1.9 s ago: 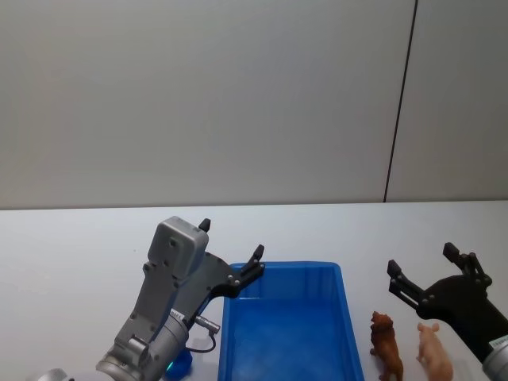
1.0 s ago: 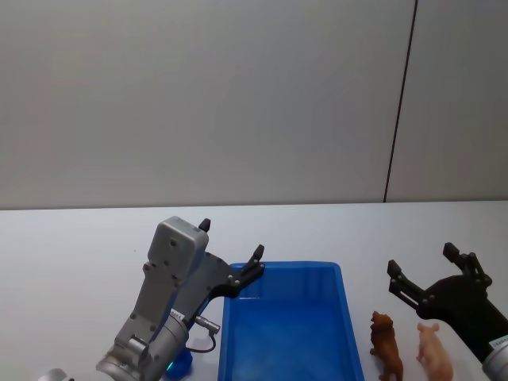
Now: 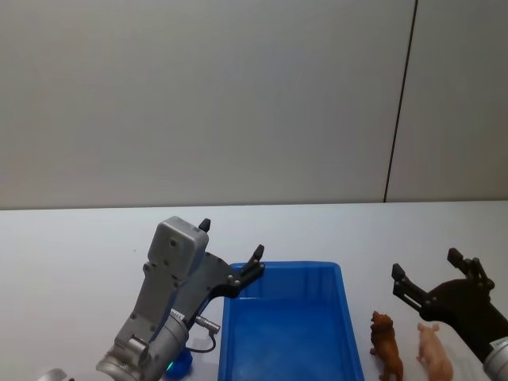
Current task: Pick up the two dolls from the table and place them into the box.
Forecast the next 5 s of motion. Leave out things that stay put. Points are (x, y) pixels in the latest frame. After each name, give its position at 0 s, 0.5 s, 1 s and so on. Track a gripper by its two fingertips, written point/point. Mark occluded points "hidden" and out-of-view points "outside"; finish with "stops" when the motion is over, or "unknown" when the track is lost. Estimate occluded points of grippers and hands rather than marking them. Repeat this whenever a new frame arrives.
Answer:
pink toy pig: (434, 352) (434, 352) (434, 352) (434, 352) (434, 352) (432, 340) (421, 302) (377, 282) (314, 307) (260, 363) (260, 363)
robot's right gripper: (397, 271)/(449, 256) (407, 293)/(460, 280) (416, 317)/(469, 305) (413, 343)/(465, 330) (412, 362)/(449, 352) (421, 354)/(441, 349) (414, 312)/(434, 305) (368, 289)/(387, 281) (309, 296)/(333, 282) (296, 300)/(338, 276) (330, 296)/(377, 274)

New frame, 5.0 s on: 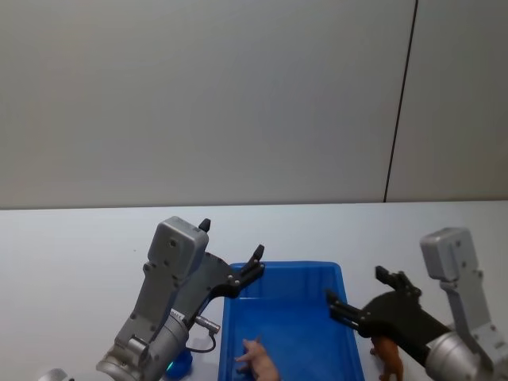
brown toy lion: (386, 347) (386, 347) (386, 347) (386, 347) (384, 341) (376, 314) (341, 291) (289, 338) (303, 343) (311, 346) (311, 346)
robot's left gripper: (206, 221)/(257, 246) (206, 221)/(257, 246) (206, 221)/(257, 246) (206, 221)/(257, 246) (206, 221)/(257, 246) (206, 221)/(257, 246) (206, 221)/(257, 246) (206, 221)/(257, 246) (206, 221)/(257, 246) (206, 221)/(257, 247) (186, 239)/(237, 261)
robot's right gripper: (330, 296)/(377, 274) (358, 316)/(406, 295) (370, 344)/(419, 325) (374, 362)/(417, 346) (381, 365)/(401, 357) (378, 334)/(393, 327) (345, 295)/(360, 287) (311, 293)/(344, 275) (331, 290)/(381, 268) (371, 295)/(423, 278) (384, 298)/(437, 283)

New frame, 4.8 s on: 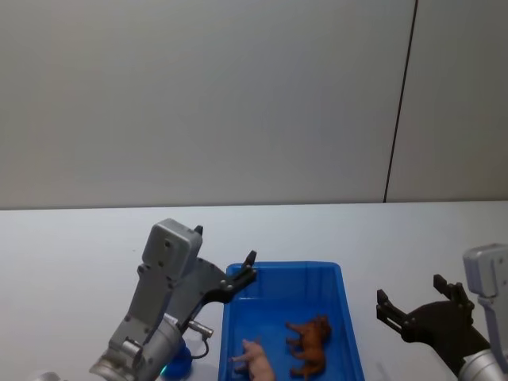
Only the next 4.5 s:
blue rounded toy: (175, 360) (175, 360) (175, 360) (175, 360) (175, 360) (180, 347) (187, 326) (200, 312) (233, 326) (266, 340)
robot's left gripper: (198, 228)/(249, 252) (163, 260)/(215, 280) (136, 299)/(188, 314) (137, 319)/(187, 333) (148, 330)/(194, 342) (166, 337)/(188, 344) (175, 325)/(187, 329) (196, 290)/(203, 293) (233, 272)/(249, 282) (270, 264)/(306, 292)
robot's right gripper: (381, 297)/(433, 282) (387, 299)/(441, 284) stops

